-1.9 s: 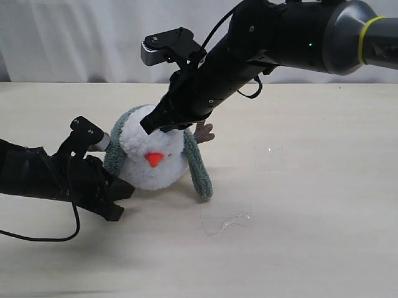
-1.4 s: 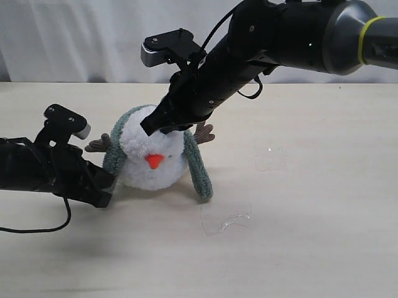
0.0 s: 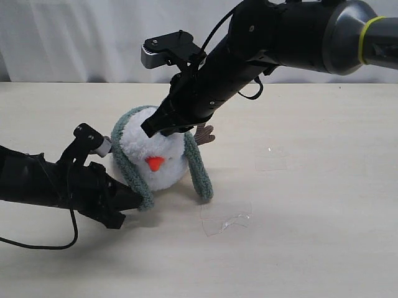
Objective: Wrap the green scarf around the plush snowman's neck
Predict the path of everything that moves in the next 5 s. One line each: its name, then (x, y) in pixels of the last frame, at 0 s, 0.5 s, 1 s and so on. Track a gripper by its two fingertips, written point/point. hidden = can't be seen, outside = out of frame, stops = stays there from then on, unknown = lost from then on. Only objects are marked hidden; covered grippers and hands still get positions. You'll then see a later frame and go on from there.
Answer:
green fleece scarf: (160, 159) (162, 160) (163, 162) (163, 164) (163, 165) (163, 165) (163, 165) (163, 165) (161, 164) (156, 165) (150, 167)
robot's left gripper: (141, 199)/(145, 204) (155, 205)/(155, 205) (167, 208)/(167, 208) (164, 216)/(164, 216) stops
robot's right gripper: (161, 132)/(165, 129) (161, 132)/(165, 129) (161, 132)/(165, 129) (161, 132)/(165, 130) (152, 138)/(172, 127) (158, 124)/(191, 108) (215, 160)/(243, 144) (193, 182)/(217, 165) (195, 181)/(204, 176) (176, 192)/(178, 192) (156, 190)/(158, 190)

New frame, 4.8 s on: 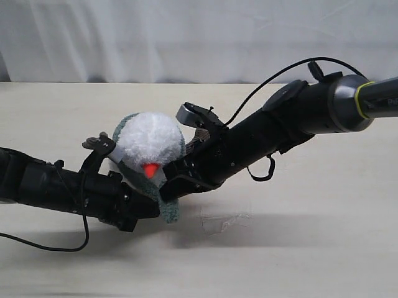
green fleece scarf: (150, 167) (150, 167) (151, 167) (151, 167) (153, 167) (157, 166) (164, 168) (162, 167) (158, 169) stops
robot's left gripper: (164, 213)/(164, 213) (164, 210)/(169, 216) (165, 206)/(176, 220) (176, 213)/(183, 229) (167, 235)/(175, 249) (154, 215)/(163, 231) (153, 215)/(159, 224) (151, 213)/(156, 222) (151, 212)/(157, 221) (145, 193)/(148, 199) (51, 120)/(51, 120)
robot's right gripper: (162, 196)/(164, 196) (150, 197)/(161, 197) (143, 198)/(168, 199) (141, 200)/(166, 201) (146, 201)/(163, 201) (150, 208)/(179, 204) (169, 200)/(202, 189) (164, 191)/(198, 180) (183, 198)/(216, 183) (193, 179)/(216, 167) (192, 172)/(219, 155)

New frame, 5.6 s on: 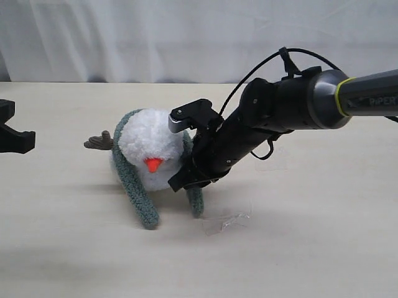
green fleece scarf: (157, 169) (149, 173) (142, 177) (147, 173) (154, 171) stops
white plush snowman: (150, 148) (147, 151) (144, 154) (147, 151) (150, 150) stops
robot's left gripper: (12, 103)/(12, 103) (16, 106)/(16, 106) (26, 113)/(26, 113) (37, 127)/(37, 127) (37, 127)/(37, 127) (37, 127)/(37, 127) (70, 149)/(70, 149) (137, 167)/(137, 167) (116, 155)/(116, 155) (46, 103)/(46, 103) outside
robot's right gripper: (181, 184)/(193, 177) (162, 191)/(165, 190) (148, 202)/(157, 203) (142, 208)/(174, 204) (158, 214)/(194, 203) (165, 186)/(200, 170) (199, 155)/(204, 152) (217, 155)/(219, 154) (214, 152)/(216, 150) (196, 117)/(199, 116) (225, 66)/(228, 65)

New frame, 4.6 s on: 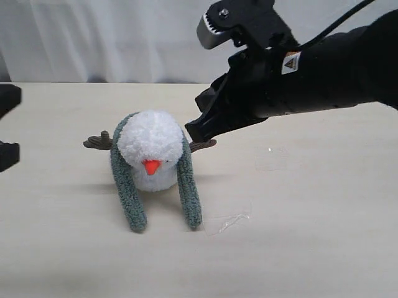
robot's left gripper: (15, 90)/(15, 90) outside outside outside outside outside outside outside outside outside outside
robot's right gripper: (200, 104)/(202, 103) (236, 57)/(239, 56) (287, 14)/(290, 12) (302, 0)/outside stops

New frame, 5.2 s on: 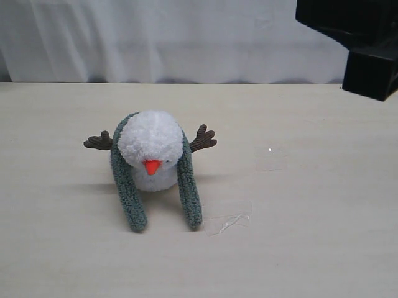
robot's right gripper: (302, 1)/outside (302, 1)/outside (301, 8)/(304, 6) (344, 164)/(346, 162) outside outside outside outside outside stops

